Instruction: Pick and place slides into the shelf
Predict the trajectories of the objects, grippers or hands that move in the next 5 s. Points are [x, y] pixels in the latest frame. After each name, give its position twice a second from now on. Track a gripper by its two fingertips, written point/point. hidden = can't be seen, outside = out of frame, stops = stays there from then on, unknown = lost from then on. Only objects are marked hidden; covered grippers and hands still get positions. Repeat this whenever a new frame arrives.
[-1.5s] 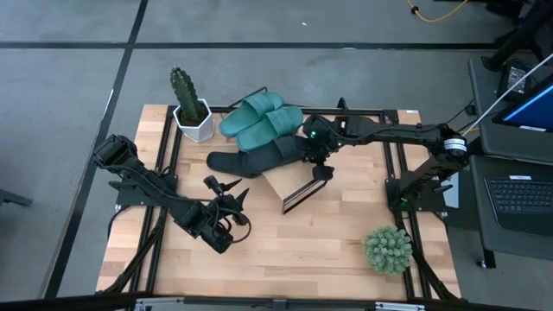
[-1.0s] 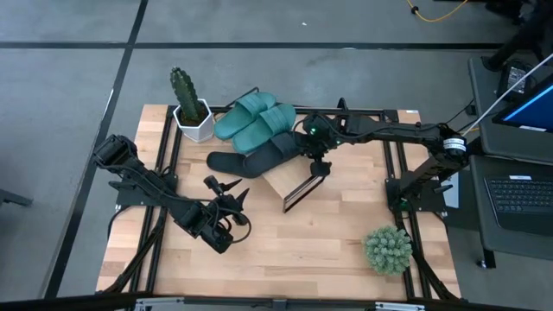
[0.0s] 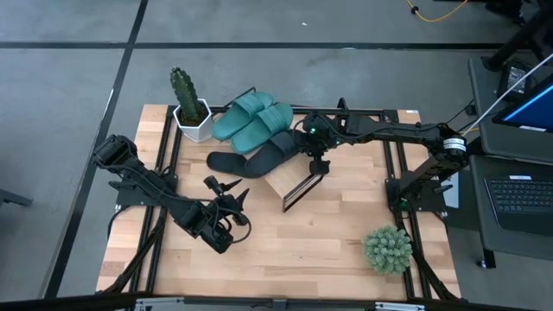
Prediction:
robot's left gripper: [243, 180]/[249, 188] [243, 181]/[249, 190] [246, 182]/[251, 190] [244, 185]/[249, 194] [229, 182]/[235, 190] [231, 180]/[236, 187] [233, 174]/[236, 179] [233, 172]/[237, 177] [232, 168]/[236, 174] [233, 171]/[237, 177] [233, 173]/[236, 179]
robot's right gripper: [302, 152]/[302, 152] [307, 147]/[307, 146] [309, 151]/[309, 151] [321, 178]/[321, 177] [320, 195]/[320, 195] [318, 198]/[318, 198] [318, 198]/[318, 198] [318, 198]/[318, 198] [318, 199]/[318, 198] [318, 199]/[318, 199] [320, 203]/[319, 202]

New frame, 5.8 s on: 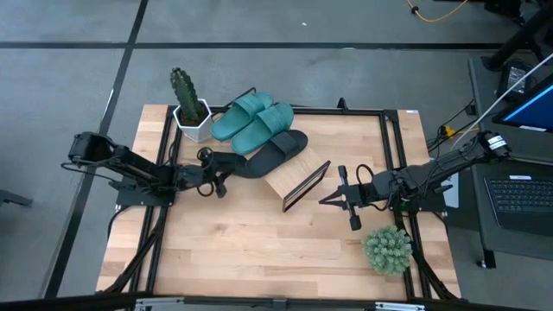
black slide sandal: [235, 164] [235, 164] [235, 164] [236, 165] [236, 165] [235, 166] [233, 173] [234, 189] [240, 206] [253, 213] [266, 203]
robot's left gripper: [233, 165]/[236, 171] [233, 165]/[236, 171] [234, 169]/[237, 174] [234, 167]/[237, 172] [237, 169]/[240, 174] [242, 171]/[244, 176] [244, 177]/[244, 177] [240, 193]/[240, 193] [239, 220]/[239, 220] [253, 228]/[253, 228] [270, 215]/[270, 215]
robot's right gripper: [319, 203]/[319, 202] [319, 203]/[319, 202] [319, 203]/[319, 202] [319, 203]/[319, 202] [319, 203]/[319, 202] [319, 203]/[319, 202] [320, 204]/[319, 203] [320, 204]/[320, 203] [321, 209]/[321, 208] [312, 217]/[312, 216] [303, 227]/[303, 226]

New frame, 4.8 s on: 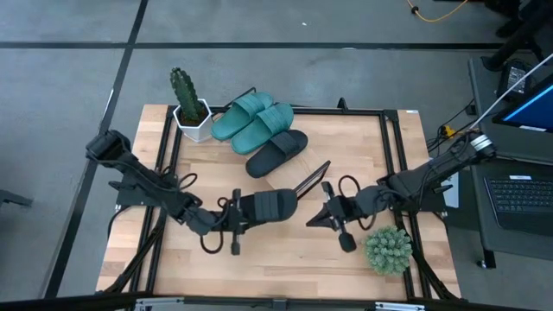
black slide sandal: [264, 207] [270, 196] [271, 186] [272, 184] [274, 182] [276, 182] [277, 180] [281, 174] [297, 162] [304, 158] [304, 159]
robot's left gripper: [265, 222]/[265, 222] [273, 211]/[273, 211] [276, 199]/[276, 199] [277, 199]/[277, 199] [280, 196]/[280, 196] [282, 194]/[282, 194] [283, 193]/[283, 195] [277, 186]/[278, 195] [267, 201]/[268, 204] [265, 209]/[265, 209] [267, 204]/[267, 204]
robot's right gripper: [307, 225]/[307, 224] [297, 223]/[296, 219] [290, 202]/[290, 194] [289, 194]/[289, 186] [289, 194]/[289, 186] [289, 197]/[289, 189] [289, 193]/[289, 192] [297, 185]/[297, 184] [312, 173]/[312, 172] [320, 164]/[320, 163] [319, 166]/[319, 165]

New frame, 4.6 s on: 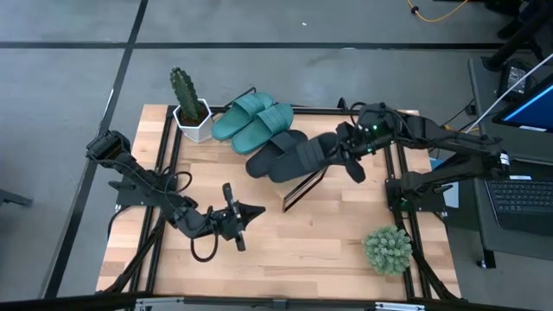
black slide sandal: [305, 157] [303, 160] [302, 162] [299, 163] stops
robot's right gripper: [321, 163]/[321, 162] [317, 165]/[317, 165] [319, 162]/[319, 162] [316, 162]/[316, 162] [314, 162]/[314, 162] [315, 164]/[315, 162] [315, 167]/[316, 164] [318, 166]/[319, 162] [321, 166]/[321, 162] [329, 150]/[329, 149] [315, 134]/[315, 133]

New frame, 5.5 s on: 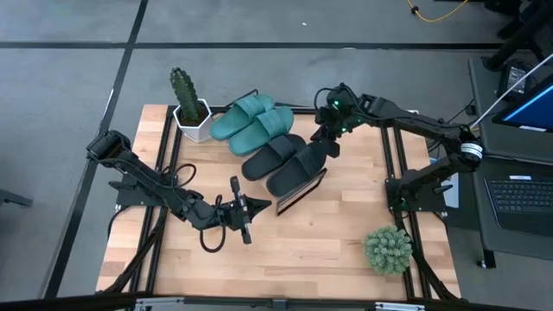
robot's left gripper: [271, 202]/[271, 202] [271, 202]/[271, 202] [271, 202]/[271, 202] [271, 202]/[271, 202] [271, 202]/[271, 202] [270, 198]/[270, 198] [266, 197]/[266, 197] [264, 194]/[264, 196] [262, 192]/[261, 197] [265, 190]/[263, 194] [266, 189]/[264, 193]
robot's right gripper: [311, 140]/[311, 140] [310, 140]/[310, 140] [303, 138]/[303, 138] [300, 154]/[300, 153] [297, 149]/[297, 149] [305, 139]/[305, 139] [319, 168]/[319, 167] [328, 184]/[328, 184] stops

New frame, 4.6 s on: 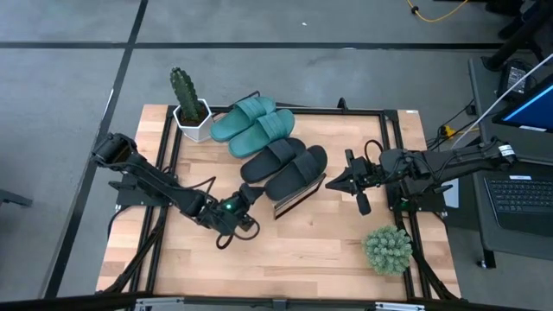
robot's right gripper: [326, 187]/[326, 186] [326, 187]/[326, 186] [322, 189]/[322, 189] [322, 189]/[322, 189] [322, 189]/[322, 189] [322, 189]/[322, 189] [322, 189]/[322, 189] [322, 189]/[322, 189] [319, 178]/[319, 178] [310, 160]/[310, 160] [298, 162]/[298, 162]

